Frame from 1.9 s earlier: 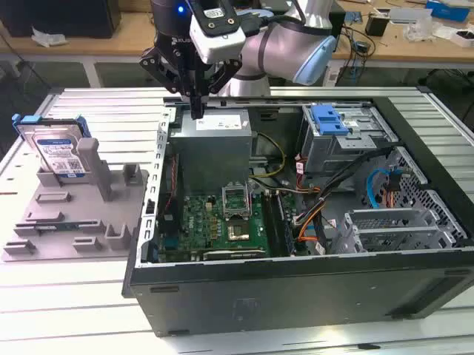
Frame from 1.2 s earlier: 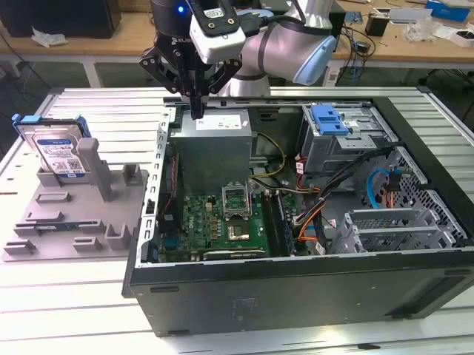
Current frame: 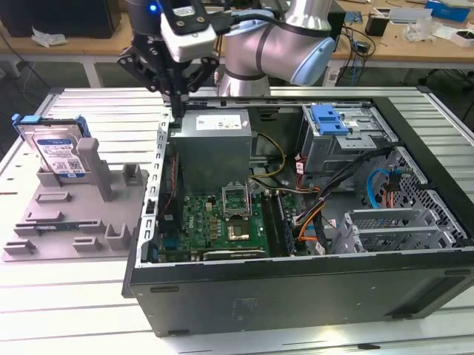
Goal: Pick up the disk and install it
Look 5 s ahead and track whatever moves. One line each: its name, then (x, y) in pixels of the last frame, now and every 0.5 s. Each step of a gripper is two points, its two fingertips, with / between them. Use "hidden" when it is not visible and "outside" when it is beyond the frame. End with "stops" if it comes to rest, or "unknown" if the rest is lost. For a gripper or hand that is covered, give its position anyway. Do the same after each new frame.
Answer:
gripper: (178, 112)/(178, 112) (166, 109)/(166, 109) (151, 105)/(151, 105) (141, 103)/(140, 102) (130, 100)/(129, 100) (117, 98)/(116, 98) (100, 97)/(100, 97) (83, 96)/(83, 96) (67, 96)/(66, 96) (56, 96)/(56, 96) (52, 95)/(51, 95)

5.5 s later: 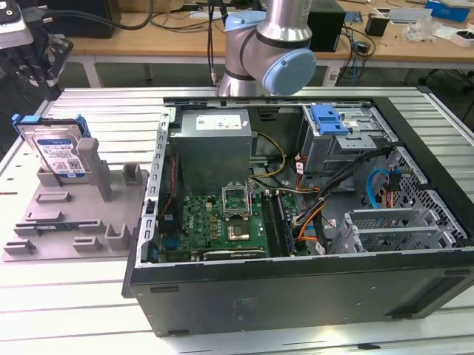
gripper: (51, 95)/(51, 95) (51, 95)/(50, 95) (50, 95)/(49, 95) (48, 96)/(47, 96) (47, 96)/(46, 96) (48, 96)/(44, 96) (53, 94)/(36, 98) (56, 92)/(31, 100) stops

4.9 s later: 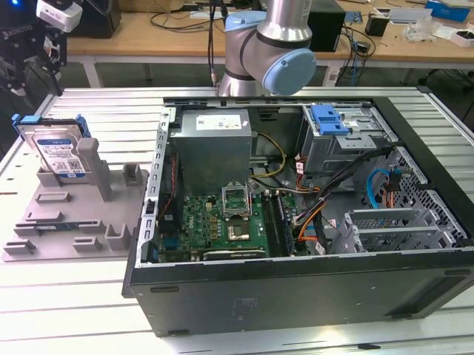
gripper: (53, 92)/(31, 103) (52, 92)/(32, 104) (50, 92)/(33, 105) (49, 92)/(34, 105) (47, 93)/(36, 106) (46, 93)/(37, 106) (45, 94)/(37, 107) (43, 94)/(35, 107) (37, 94)/(28, 107) (33, 94)/(24, 107) (33, 96)/(24, 109)

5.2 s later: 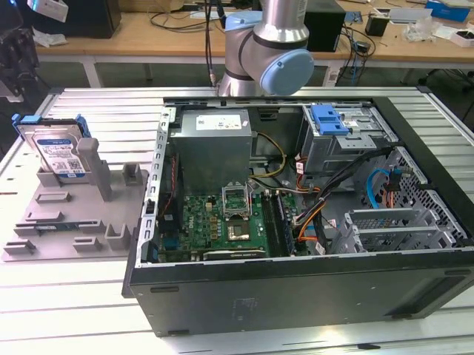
gripper: (34, 97)/(25, 110) (34, 98)/(25, 111) (33, 99)/(24, 112) (34, 101)/(25, 114) (35, 103)/(25, 116) (35, 105)/(26, 118) (36, 106)/(27, 120) (36, 109)/(27, 123) (37, 111)/(28, 124) stops

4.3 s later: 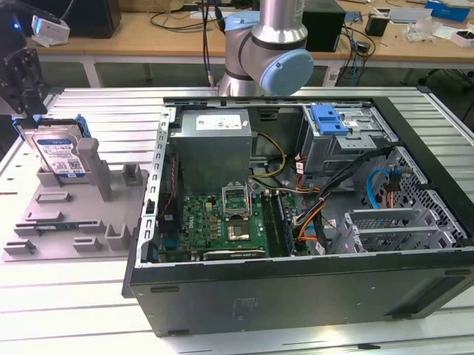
gripper: (38, 112)/(28, 125) (38, 114)/(29, 127) (39, 115)/(29, 128) (40, 116)/(30, 130) (40, 118)/(31, 131) (41, 119)/(32, 132) (42, 120)/(33, 134) (43, 122)/(34, 135) (44, 124)/(34, 137) stops

